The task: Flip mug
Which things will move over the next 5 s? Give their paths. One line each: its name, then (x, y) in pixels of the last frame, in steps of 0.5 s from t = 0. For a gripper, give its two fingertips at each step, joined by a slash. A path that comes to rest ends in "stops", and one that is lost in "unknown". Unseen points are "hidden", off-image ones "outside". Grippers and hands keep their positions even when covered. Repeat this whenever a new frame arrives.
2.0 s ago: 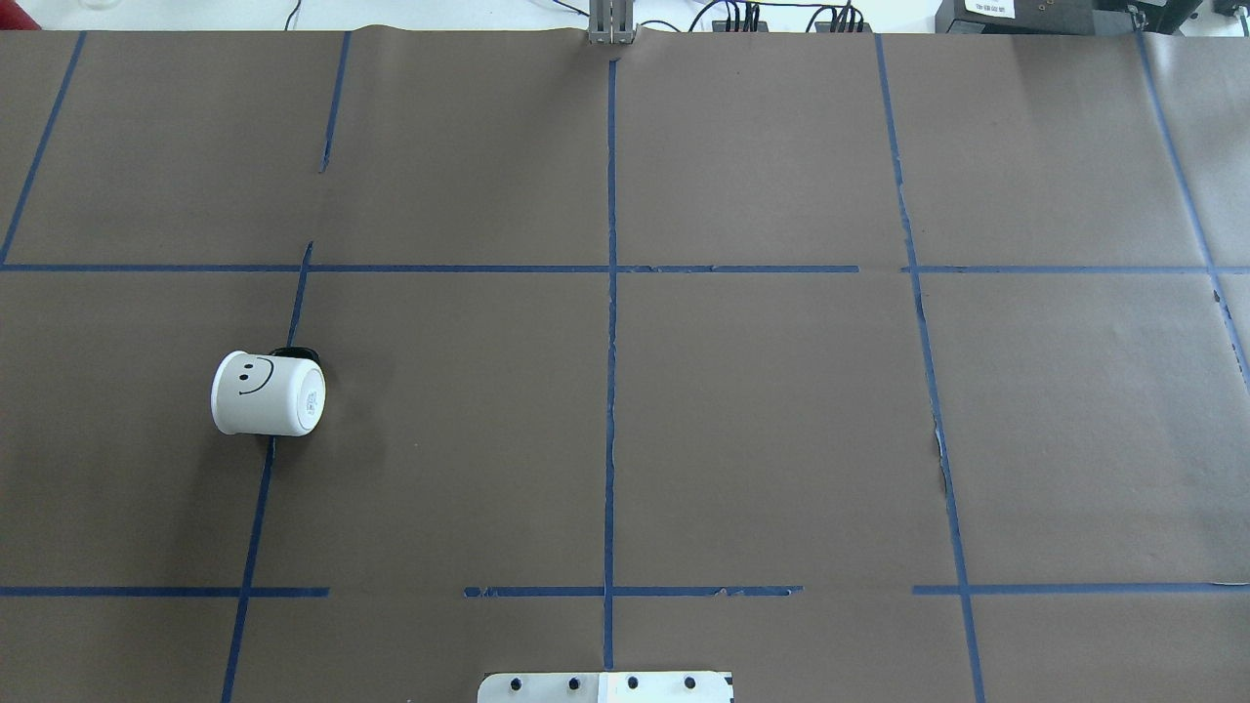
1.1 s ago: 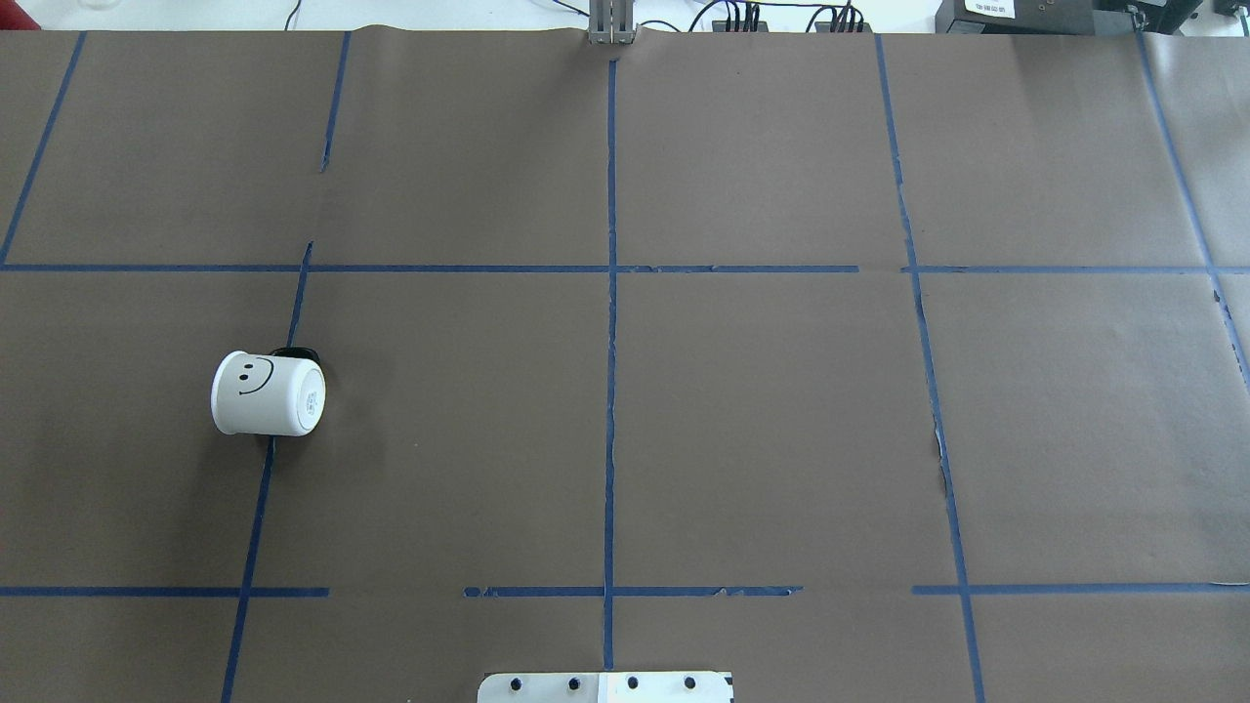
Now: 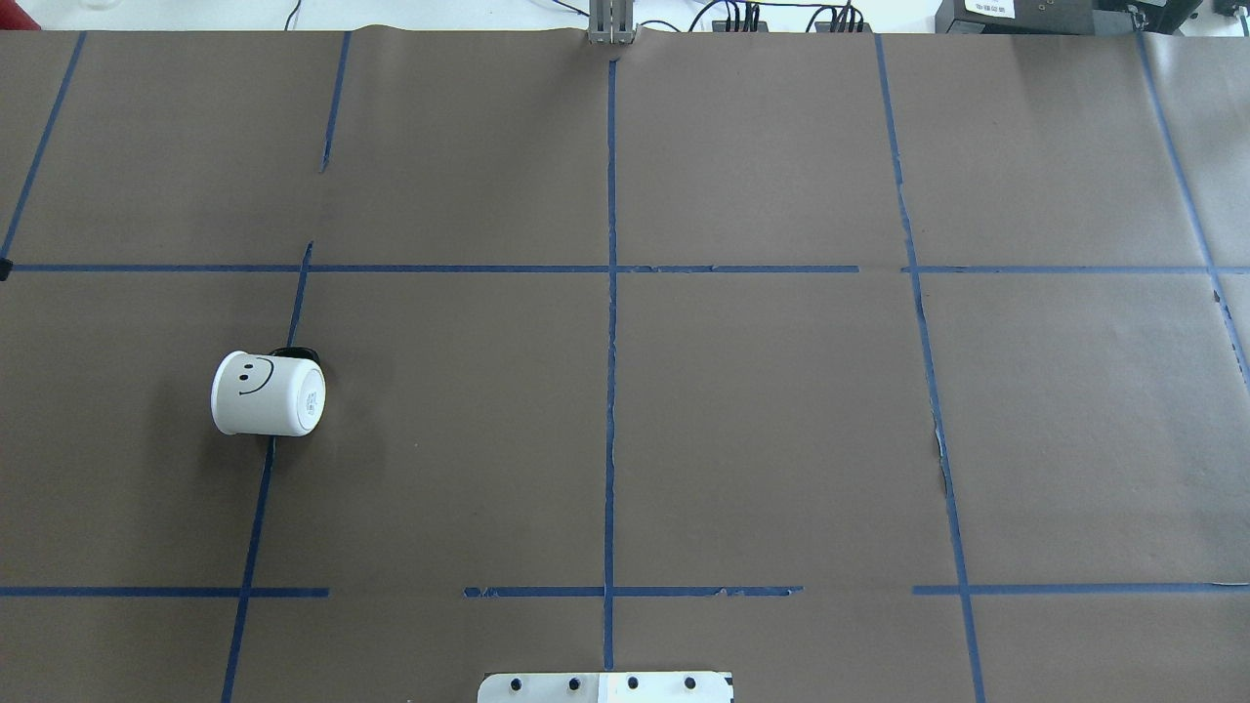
white smiley mug with black handle: (268, 392) (268, 392) (268, 392) (268, 392) (268, 392) (267, 393) (265, 395) (262, 396) (304, 382) (367, 360) (460, 340)
robot's left gripper: outside/(6, 272) (57, 300)/(95, 310) (102, 331)/(134, 338) (164, 344)/(196, 343) (172, 366)/(194, 359) (219, 377)/(235, 366) (263, 382)/(280, 371) (284, 397)/(291, 394) (308, 392)/(309, 392) (382, 363)/(383, 362) (510, 314)/(512, 312)

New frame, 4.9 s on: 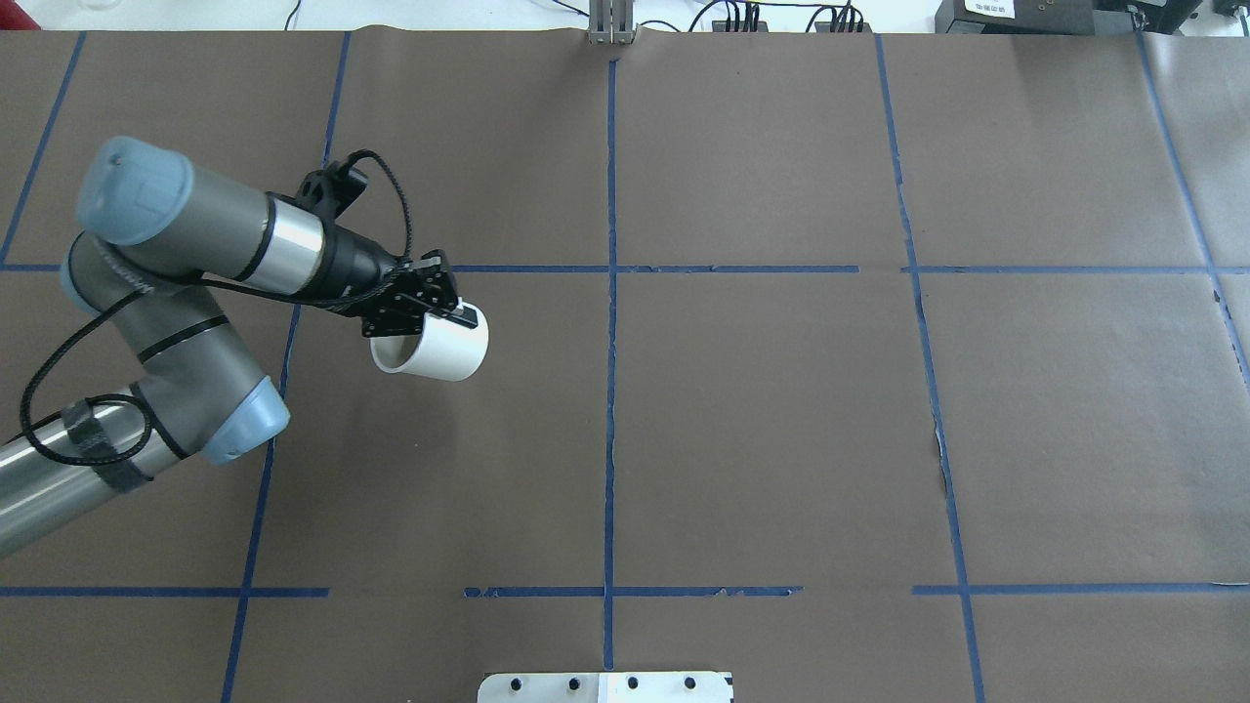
white smiley mug with black handle: (432, 338) (543, 347) (612, 362) (608, 385) (605, 408) stops
robot's left gripper: (474, 322)/(476, 321) (607, 321)/(611, 319) (652, 352)/(655, 351) (626, 385)/(630, 384) (638, 410)/(641, 409) (636, 412)/(639, 411) (610, 415)/(662, 398) (585, 385)/(661, 361) (483, 328)/(564, 317) (273, 253)/(350, 264) (1, 229)/(79, 254)

